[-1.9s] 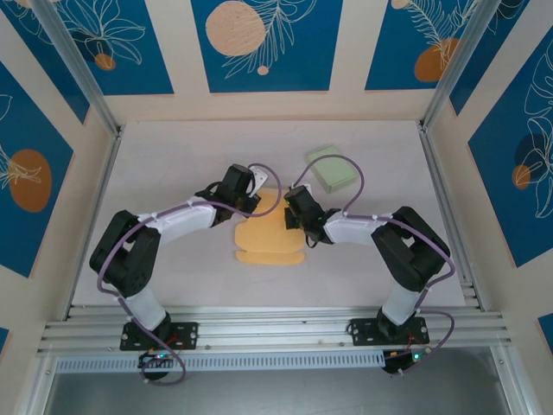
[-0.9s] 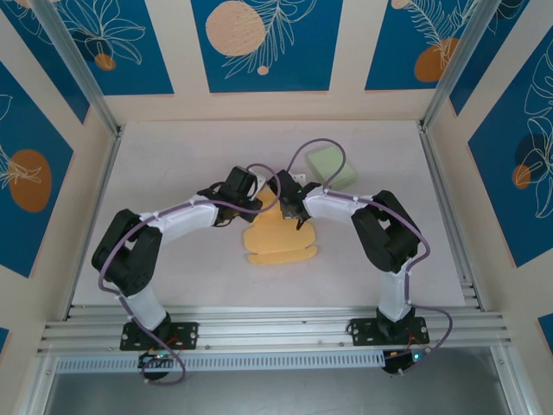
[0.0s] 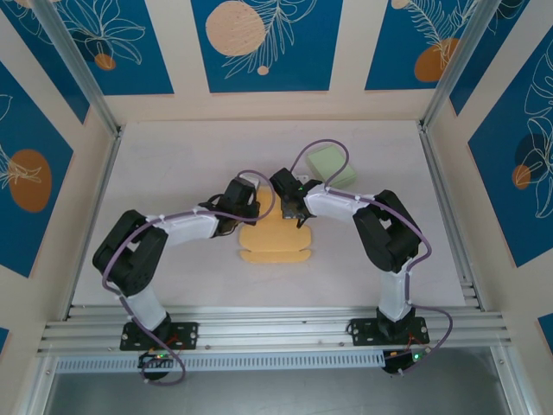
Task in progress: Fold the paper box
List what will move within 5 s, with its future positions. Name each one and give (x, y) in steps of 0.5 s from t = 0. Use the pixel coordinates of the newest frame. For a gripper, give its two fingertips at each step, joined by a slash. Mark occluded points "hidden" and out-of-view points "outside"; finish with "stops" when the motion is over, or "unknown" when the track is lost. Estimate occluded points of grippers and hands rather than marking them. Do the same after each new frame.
yellow paper box: (274, 225) (268, 227) (261, 233) (260, 232) (262, 241) (254, 233) (251, 231) (257, 233) (268, 234) (291, 234) (314, 234)
robot's left gripper: (249, 205)/(255, 207) (246, 208)/(247, 208) (235, 220)/(235, 220) (231, 218)/(238, 219) (216, 210)/(242, 211) (194, 217)/(221, 212) (190, 219)/(205, 216) (203, 226)/(211, 225) (232, 242)/(239, 241) (274, 258)/(284, 259) (274, 190)/(285, 204)
robot's right gripper: (298, 209)/(300, 208) (294, 216)/(296, 216) (285, 226)/(286, 226) (284, 226)/(285, 226) (284, 234)/(286, 233) (277, 233)/(289, 226) (261, 185)/(279, 177) (299, 212)/(333, 206) (322, 220)/(356, 224) (330, 223)/(364, 228) (336, 222)/(371, 226)

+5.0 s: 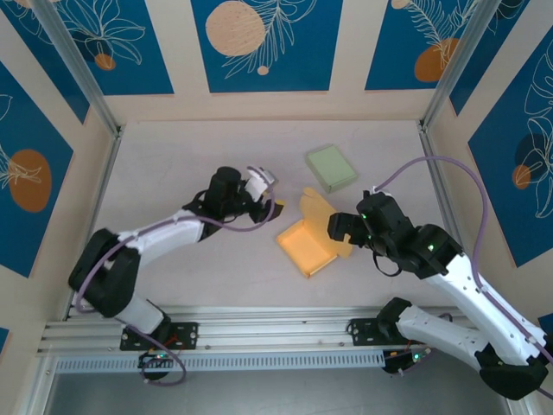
yellow paper box: (314, 234) (316, 234) (316, 236) (307, 224) (294, 210) (284, 200) (285, 199) (286, 196) (287, 193) (285, 188) (280, 192)
robot's left gripper: (273, 190)/(284, 204) (307, 196)/(307, 210) (305, 207)/(305, 209) (276, 201)/(276, 201) (254, 192)/(254, 192) (255, 190)/(255, 190) (256, 190)/(256, 191) (256, 190)/(256, 190) (257, 184)/(258, 186) stops
robot's right gripper: (336, 222)/(371, 226) (338, 227)/(372, 232) (338, 231)/(372, 236) (324, 228)/(357, 230) (313, 196)/(337, 192) (305, 186)/(323, 179) (307, 186)/(319, 181) (307, 182)/(315, 179) (309, 179)/(312, 178) (312, 180)/(313, 180) (307, 184)/(308, 183)

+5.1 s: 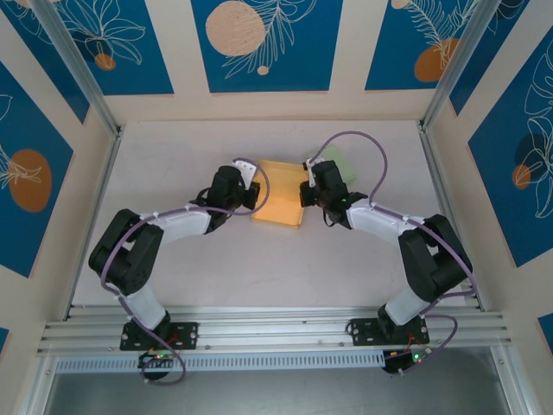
yellow paper box: (279, 193) (272, 190) (269, 182) (269, 186) (266, 195) (265, 204) (264, 212) (264, 213) (263, 212) stops
robot's left gripper: (258, 184)/(258, 184) (251, 184)/(251, 184) (246, 179)/(246, 179) (245, 185)/(246, 185) (244, 192)/(244, 192) (243, 203)/(244, 203) (241, 218)/(247, 220) (231, 219)/(241, 224) (206, 193)/(227, 204) (218, 197)/(234, 208) (228, 208)/(239, 216)
robot's right gripper: (305, 185)/(306, 185) (295, 181)/(296, 181) (288, 165)/(289, 165) (287, 171)/(288, 171) (287, 184)/(288, 184) (288, 192)/(289, 191) (286, 194)/(287, 194) (287, 195)/(288, 195) (285, 195)/(286, 195) (284, 196)/(285, 196) (287, 200)/(288, 200)

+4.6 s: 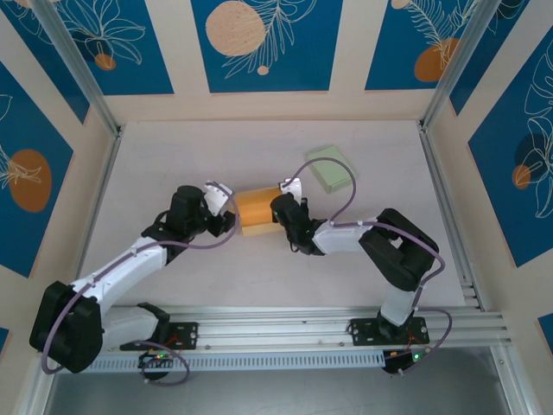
yellow paper box: (260, 210) (260, 208) (260, 207) (262, 206) (265, 205) (266, 203) (267, 201) (266, 199) (265, 202) (264, 215) (261, 219)
robot's left gripper: (220, 201)/(234, 211) (228, 206)/(239, 214) (236, 197)/(236, 198) (234, 196)/(234, 196) (234, 197)/(235, 197) (237, 195)/(237, 195) (242, 192)/(242, 192) (246, 191)/(246, 191) (248, 197)/(249, 197) (245, 208)/(246, 208) (236, 227)/(251, 228)
robot's right gripper: (285, 197)/(286, 197) (287, 200)/(288, 200) (286, 200)/(288, 200) (283, 211)/(302, 207) (296, 198)/(309, 196) (289, 194)/(298, 192) (290, 192)/(291, 191) (289, 198)/(289, 198) (288, 200)/(289, 200) (288, 212)/(288, 212) (281, 227)/(282, 227)

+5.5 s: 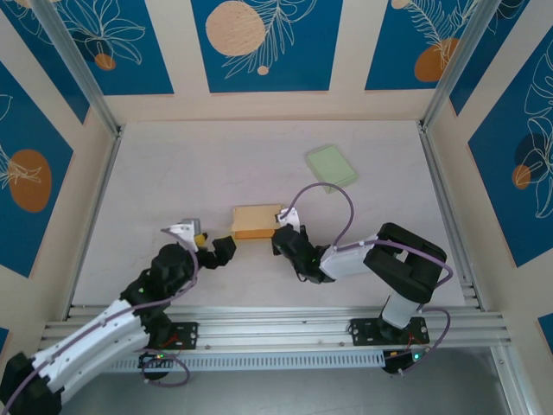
yellow paper box: (257, 222) (257, 223) (257, 226) (259, 233) (261, 240) (261, 243) (260, 246) (261, 243) (261, 239) stops
robot's left gripper: (208, 235)/(233, 235) (242, 196)/(259, 200) (262, 211)/(269, 213) (266, 209)/(272, 209) (266, 209)/(271, 210) (266, 209)/(271, 210) (261, 212)/(269, 213) (222, 214)/(234, 214) (208, 235)/(227, 233) (213, 240)/(233, 239) (225, 224)/(242, 223)
robot's right gripper: (281, 227)/(281, 227) (281, 228)/(282, 227) (279, 229)/(279, 229) (271, 242)/(288, 235) (277, 248)/(302, 237) (286, 228)/(311, 223) (285, 242)/(299, 241) (280, 242)/(294, 241) (287, 241)/(303, 240) (300, 229)/(314, 233) (287, 231)/(301, 238)

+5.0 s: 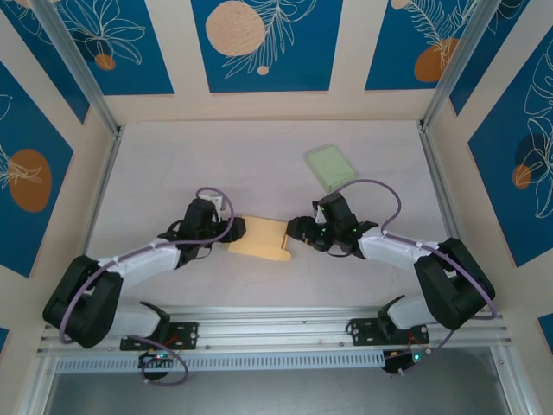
yellow paper box: (260, 238) (257, 238) (257, 227) (255, 228) (265, 234) (276, 240) (273, 241) (270, 241) (271, 240) (275, 241) (275, 244)
robot's left gripper: (225, 224)/(242, 223) (233, 226)/(237, 226) (231, 221)/(231, 221) (223, 226)/(231, 223) (234, 217)/(253, 243) (249, 234)/(257, 263) (253, 239)/(258, 264) (254, 247)/(255, 252) (249, 249)/(252, 257) (258, 245)/(259, 253) (258, 240)/(260, 256)
robot's right gripper: (287, 231)/(302, 238) (281, 240)/(296, 249) (268, 233)/(280, 241) (266, 230)/(273, 235) (283, 219)/(289, 228) (289, 235)/(296, 246) (283, 239)/(291, 250) (281, 234)/(292, 249) (315, 203)/(326, 219) (304, 222)/(322, 218) (299, 230)/(316, 223)

